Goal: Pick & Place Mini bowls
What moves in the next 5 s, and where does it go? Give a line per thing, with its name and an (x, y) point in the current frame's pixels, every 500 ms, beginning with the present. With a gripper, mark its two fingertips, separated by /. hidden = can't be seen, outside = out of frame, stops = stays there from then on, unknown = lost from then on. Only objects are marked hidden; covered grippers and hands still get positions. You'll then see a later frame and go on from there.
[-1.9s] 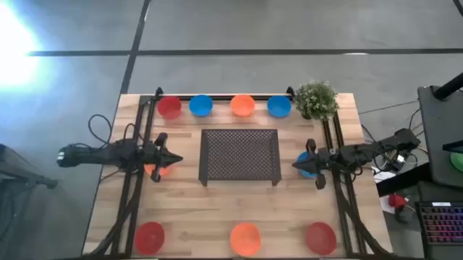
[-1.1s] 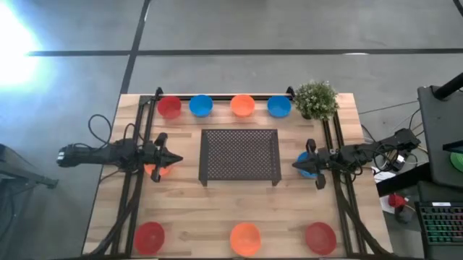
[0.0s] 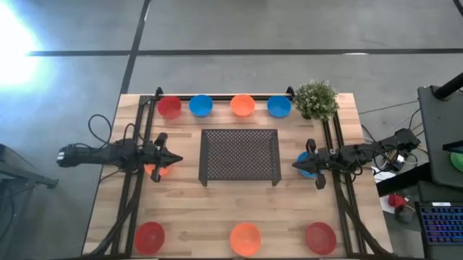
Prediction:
robot's left gripper: (183, 161)/(183, 161) (183, 161)/(183, 161) (183, 161)/(183, 161) (183, 161)/(183, 161) (178, 146)/(178, 146) (170, 134)/(170, 134) (168, 125)/(168, 125) (173, 137)/(173, 137) (169, 158)/(169, 158) (167, 161)/(167, 161) (166, 163)/(169, 164)
robot's right gripper: (293, 165)/(293, 165) (293, 166)/(293, 166) (303, 152)/(303, 152) (306, 143)/(306, 143) (310, 134)/(310, 134) (318, 119)/(318, 118) (311, 116)/(311, 116) (302, 126)/(302, 126) (305, 124)/(305, 124) (308, 131)/(308, 131) (309, 131)/(309, 131)

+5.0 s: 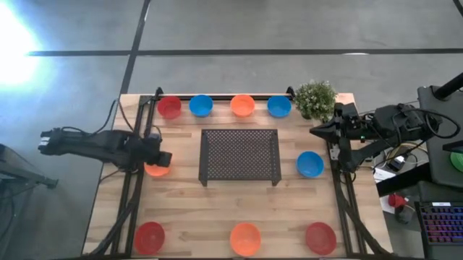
orange mini bowl: (158, 163) (158, 163) (158, 163) (157, 163) (159, 160) (166, 153) (188, 143) (201, 136) hidden hidden hidden
robot's left gripper: (166, 163)/(169, 164) (166, 165)/(169, 166) (168, 166)/(171, 167) (168, 167)/(171, 168) (171, 169)/(171, 169) (180, 159)/(180, 159) (190, 151)/(190, 151) (209, 156)/(209, 156) (211, 161)/(211, 161) (212, 164)/(212, 164) (211, 166)/(211, 166)

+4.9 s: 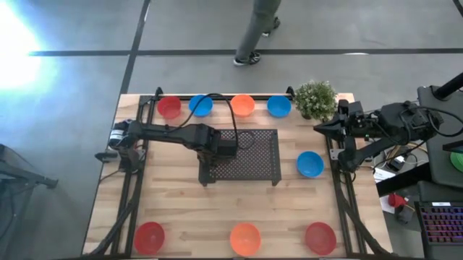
robot's left gripper: (211, 166)/(211, 166) (212, 165)/(212, 168) (212, 164)/(212, 169) (212, 166)/(212, 172) (210, 165)/(210, 170) (219, 148)/(219, 155) (222, 117)/(223, 122) (211, 103)/(211, 103) stops
robot's right gripper: (313, 129)/(313, 129) (313, 129)/(313, 129) (314, 129)/(314, 129) (313, 129)/(313, 129) (313, 129)/(313, 129) (313, 130)/(313, 130) (319, 141)/(319, 141) (317, 151)/(317, 151) (315, 156)/(318, 154) (307, 172)/(312, 168) (305, 178)/(310, 175)

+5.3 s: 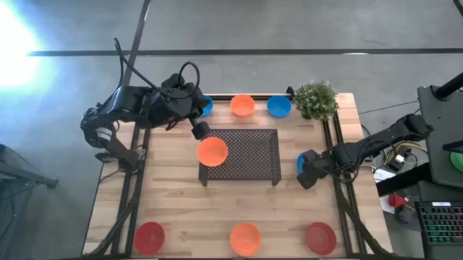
blue mini bowl: (310, 164) (315, 168) hidden hidden hidden (250, 142) (247, 146) (243, 149) stops
robot's right gripper: (305, 179)/(310, 176) (308, 178)/(309, 177) (310, 169)/(310, 169) (293, 152)/(293, 152) (265, 148)/(265, 148) (249, 158)/(249, 158) (247, 165)/(247, 165) (248, 165)/(248, 165) (249, 167)/(246, 161) (260, 159)/(258, 153) (285, 160)/(284, 156)

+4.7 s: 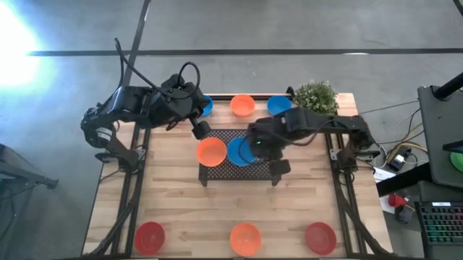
red mini bowl: (320, 238) (320, 238) (320, 238) (320, 238) (320, 238) (320, 238) (320, 238) (318, 231) (313, 219) (305, 196) (293, 179)
robot's right gripper: (265, 156)/(263, 151) (301, 165)/(300, 162) (335, 198)/(334, 195) (331, 214)/(329, 211) (322, 221)/(321, 218) (318, 226)/(315, 220) (315, 228)/(312, 223) (313, 226)/(313, 226) (318, 219)/(318, 219) (311, 182)/(311, 182) (296, 149)/(296, 149)

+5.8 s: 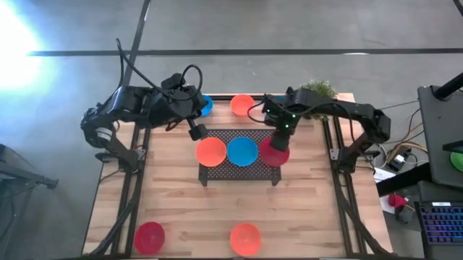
robot's left gripper: (208, 103)/(208, 103) (208, 103)/(208, 103) (208, 103)/(208, 103) (193, 96)/(193, 96) (185, 84)/(185, 84) (184, 92)/(184, 92) (186, 94)/(186, 94) (185, 87)/(188, 89) (186, 94)/(191, 96) (189, 100)/(192, 102) (190, 103)/(193, 105)
robot's right gripper: (278, 142)/(278, 142) (278, 142)/(278, 141) (273, 138)/(275, 133) (276, 118)/(277, 112) (287, 105)/(288, 100) (294, 103)/(294, 98) (296, 100)/(297, 95) (293, 96)/(294, 93) stops

